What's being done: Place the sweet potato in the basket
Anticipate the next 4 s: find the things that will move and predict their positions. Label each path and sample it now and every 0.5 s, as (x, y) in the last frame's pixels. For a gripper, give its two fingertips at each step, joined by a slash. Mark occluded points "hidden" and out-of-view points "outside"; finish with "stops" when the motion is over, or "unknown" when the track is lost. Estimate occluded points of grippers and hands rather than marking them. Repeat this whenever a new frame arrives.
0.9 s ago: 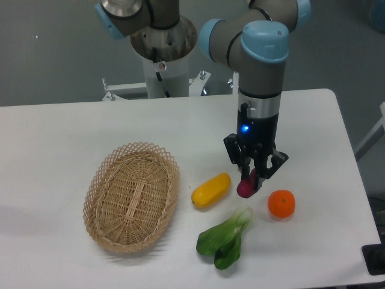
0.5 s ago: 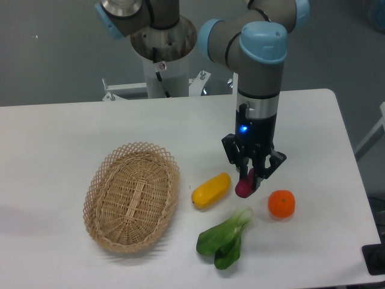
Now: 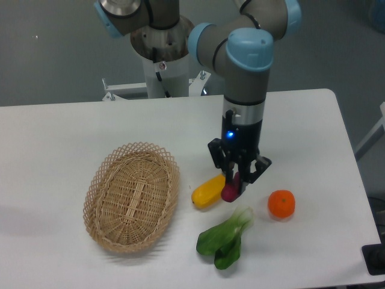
purple sweet potato: (232, 186) (191, 192) (163, 189) (134, 187) (130, 189) (129, 192) (130, 196) stops
gripper: (239, 190)/(232, 187) (199, 196)/(192, 192) (157, 194)/(151, 190) (137, 193)/(132, 188) (133, 196)/(126, 192) (139, 201)/(119, 187) (175, 206)/(144, 195) (250, 180)/(211, 177) (298, 149)/(262, 139)

